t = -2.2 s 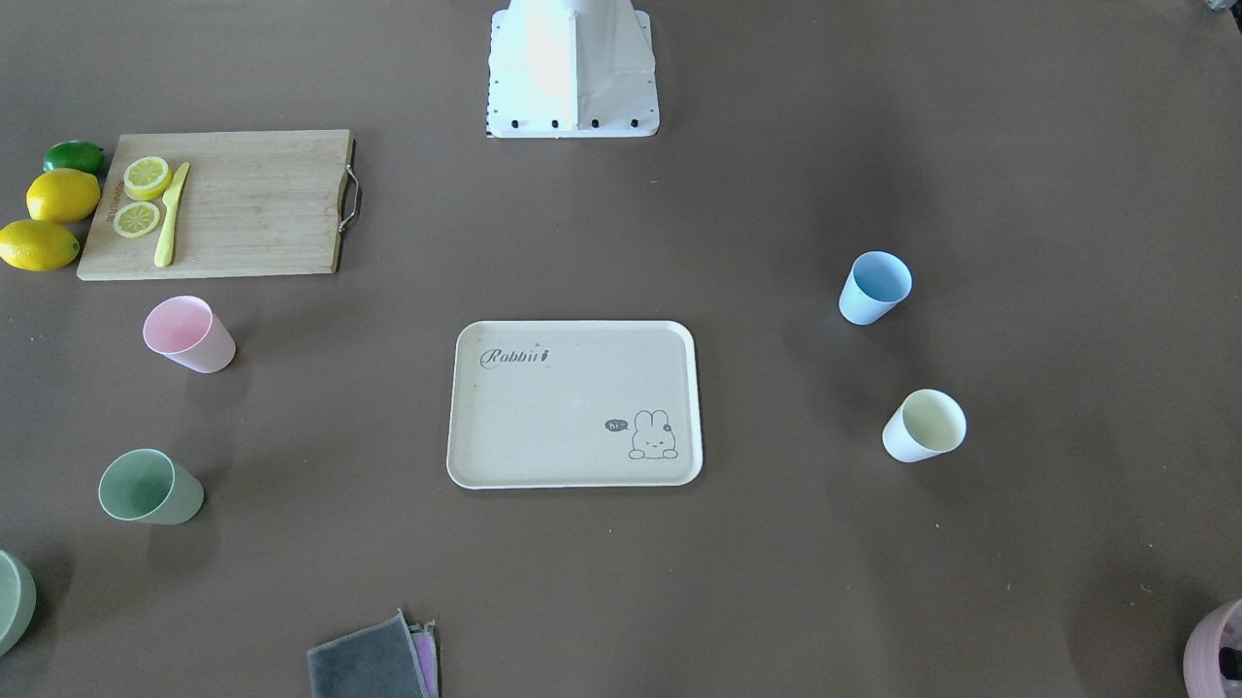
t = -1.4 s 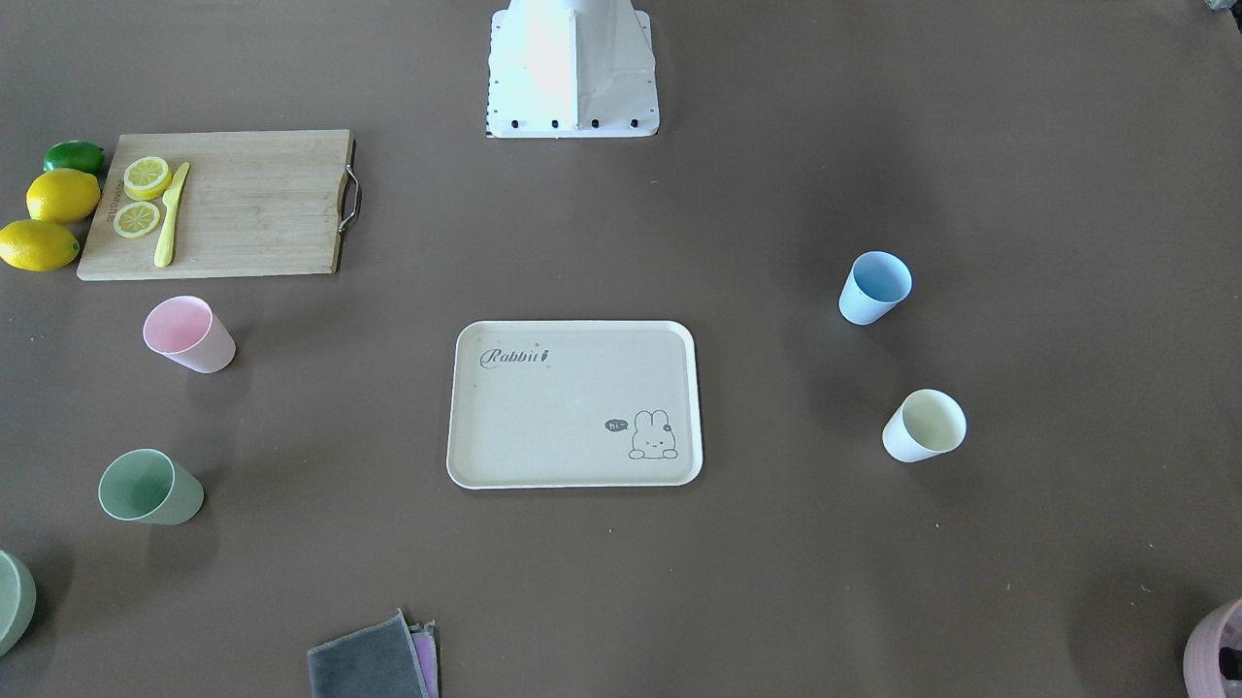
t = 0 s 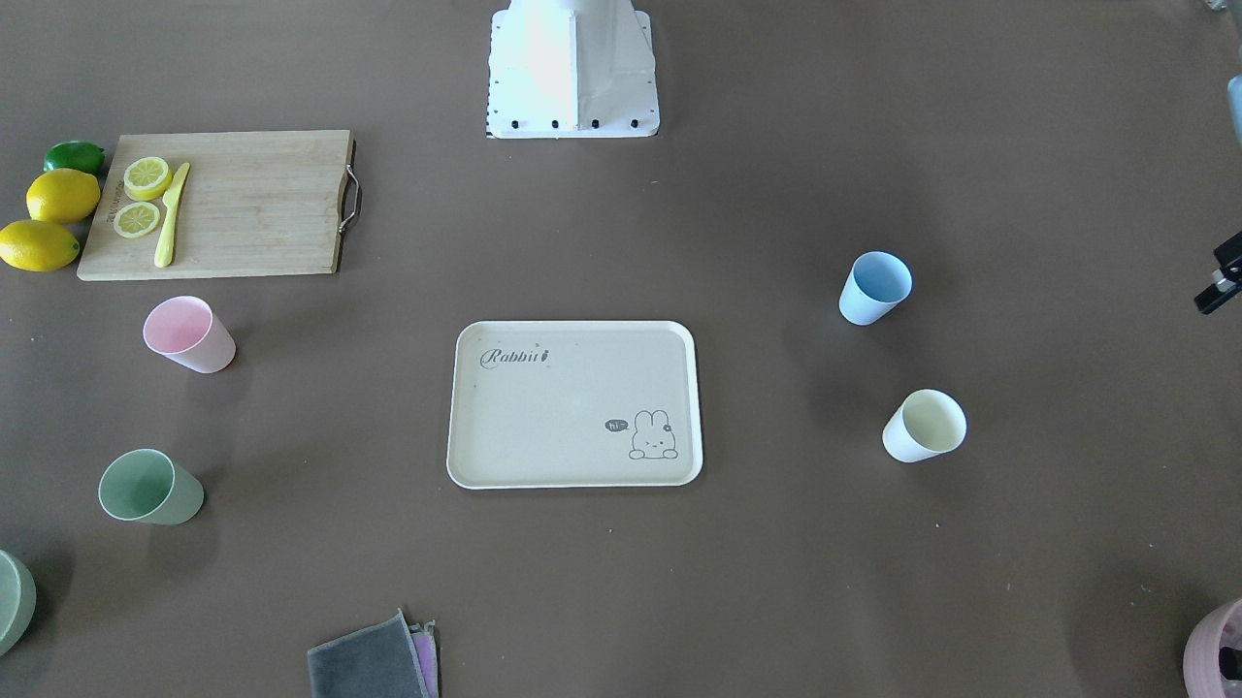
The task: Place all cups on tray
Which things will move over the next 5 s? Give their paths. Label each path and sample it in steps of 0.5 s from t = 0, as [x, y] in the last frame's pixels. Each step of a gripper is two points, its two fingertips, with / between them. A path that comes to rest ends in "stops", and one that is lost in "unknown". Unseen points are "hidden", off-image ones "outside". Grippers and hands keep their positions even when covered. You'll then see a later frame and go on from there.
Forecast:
cream cup: [924, 425] [924, 425] [924, 425] [923, 425] [897, 428] [856, 430] [720, 425] [653, 424] stops
robot's left gripper: outside/[1204, 309] [1117, 406]/[1046, 382] [1010, 430]/[946, 410] [981, 440]/[925, 424] [934, 437]/[923, 434] [881, 446]/[879, 445] [728, 428]/[725, 427] [683, 434]/[680, 433] [701, 435]/[655, 430] [777, 443]/[702, 430] [959, 467]/[880, 442]
robot's right gripper: outside outside outside outside outside outside outside outside outside outside [103, 307]/[15, 302]

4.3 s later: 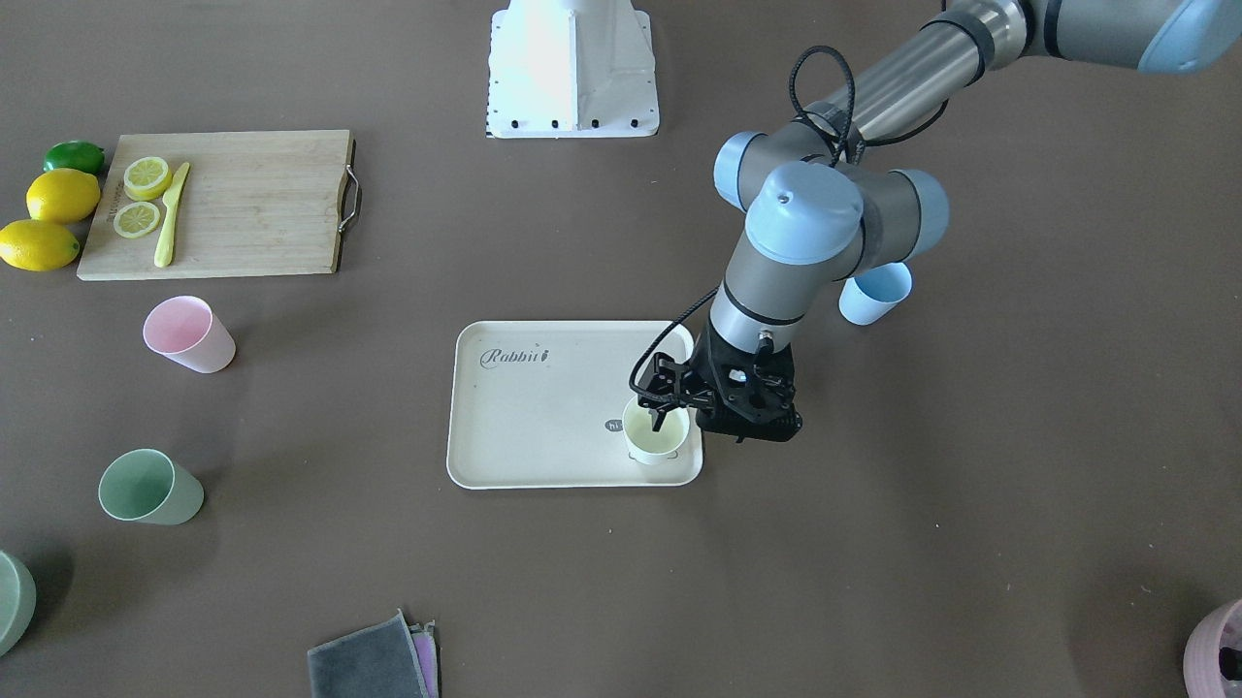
pink cup: [188, 334] [188, 334] [188, 334] [188, 334] [233, 336] [327, 342] [421, 348] [458, 352] [478, 355] [497, 359] [497, 359]
robot's left gripper: [736, 438]/[663, 427] [896, 460]/[818, 439] [1030, 473]/[950, 444] [1045, 469]/[965, 441] [1045, 469]/[965, 440] [1066, 475]/[985, 447] [1128, 484]/[1043, 453] [1135, 480]/[1050, 450] [1131, 476]/[1046, 446] [1092, 387]/[1018, 364] [981, 303]/[919, 284]
robot's right gripper: outside [72, 308]/outside [151, 321]/[75, 322] [174, 340]/[107, 344] [174, 339]/[152, 340] [248, 346]/[245, 346] [379, 345]/[376, 345] [471, 346]/[465, 345] [483, 354]/[431, 344] [355, 400]/[276, 387] [159, 436]/[67, 430]

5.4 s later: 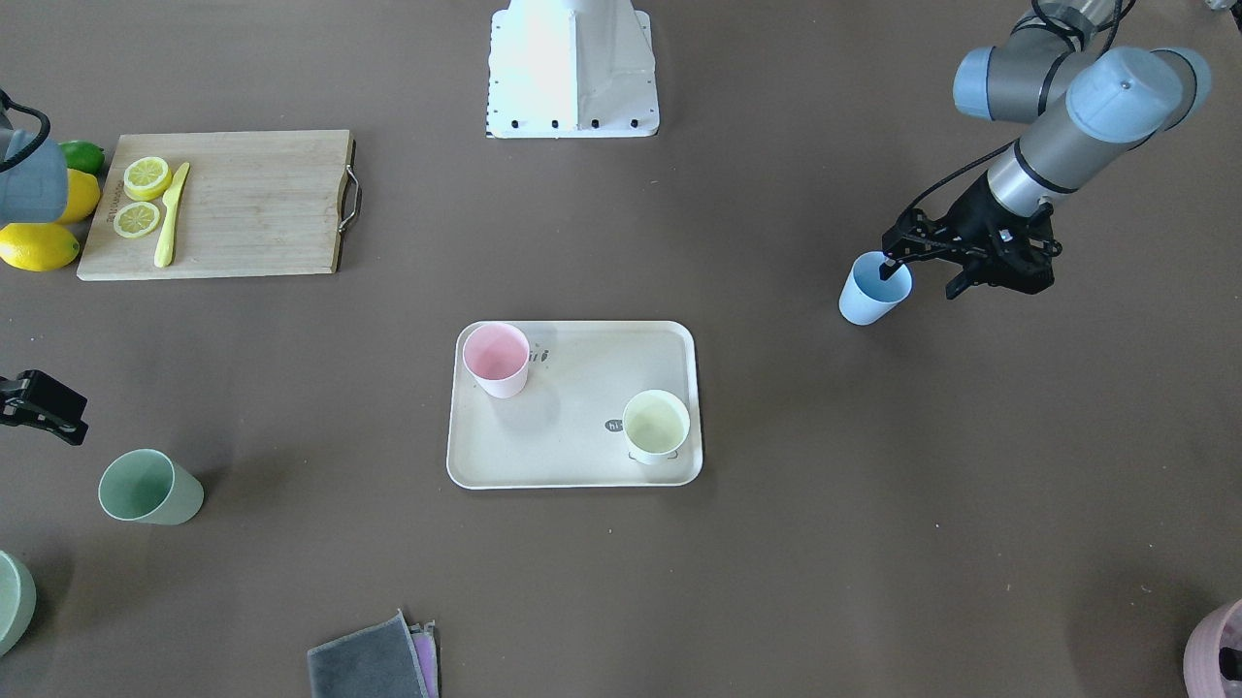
blue cup: [875, 287] [875, 287] [837, 286] [794, 285] [746, 298] [695, 315] [646, 332] stops
green cup: [149, 487] [149, 487] [149, 487] [149, 487] [149, 487] [149, 487] [149, 487] [149, 487] [149, 487] [155, 486] [241, 478]
robot's left gripper: [944, 295]/[884, 278] [927, 305]/[870, 288] [893, 304]/[874, 298] [828, 300]/[826, 299] [721, 322]/[719, 321] [673, 336]/[670, 335] [706, 352]/[662, 342] [864, 369]/[787, 353] [1009, 388]/[929, 367] stops
robot's right gripper: [80, 436]/outside [71, 436]/outside [70, 436]/outside [68, 434]/outside [63, 431]/outside [60, 431]/outside [57, 444]/outside [72, 459]/outside [99, 472]/[20, 475] [137, 472]/[69, 474] [139, 471]/[130, 472]

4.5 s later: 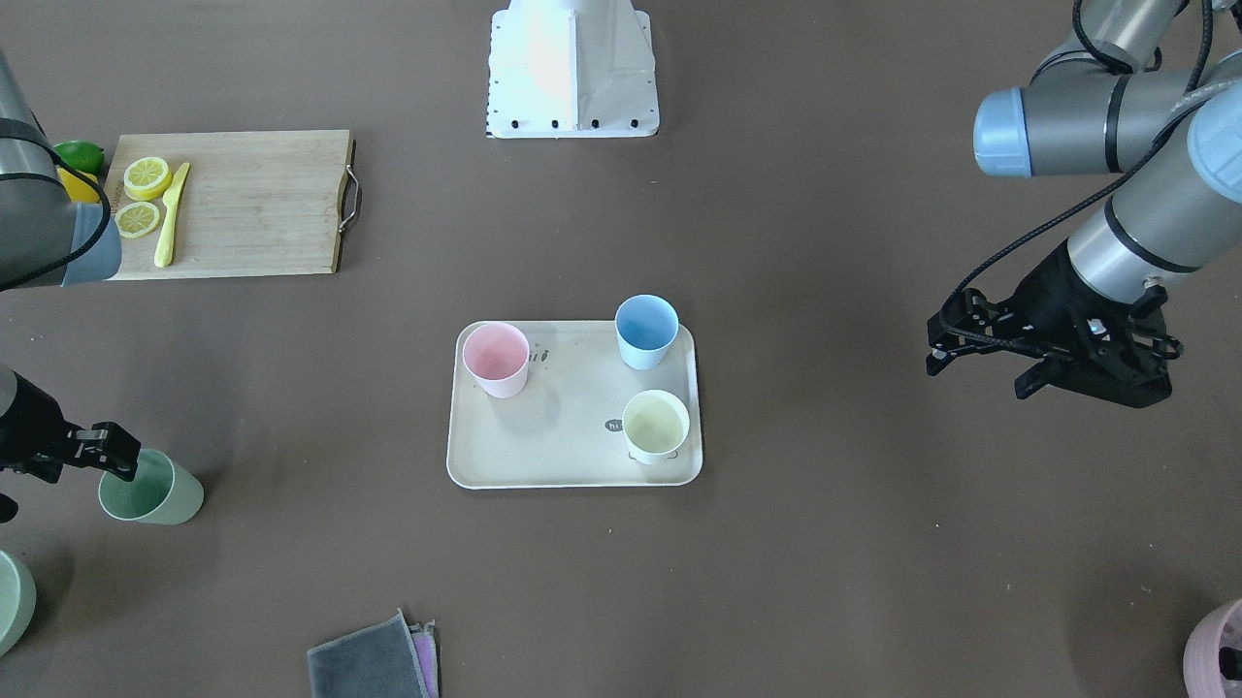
green cup: [149, 487] [235, 478] [321, 469] [395, 461] [439, 454] [483, 447] stops
robot's left gripper: [1015, 392]/[935, 371] [1014, 393]/[934, 371] [1013, 391]/[933, 370] [1013, 391]/[933, 370] [1012, 391]/[933, 370] [1010, 390]/[931, 369] [1004, 392]/[927, 368] [1033, 414]/[960, 389] [1105, 404]/[1033, 381] outside/[1221, 342] outside
robot's right gripper: [135, 472]/[67, 475] [138, 471]/[128, 472] [221, 483]/[217, 483] [398, 450]/[395, 449] [467, 429]/[462, 428] [459, 453]/[402, 443] [275, 463]/[192, 461] outside outside outside outside

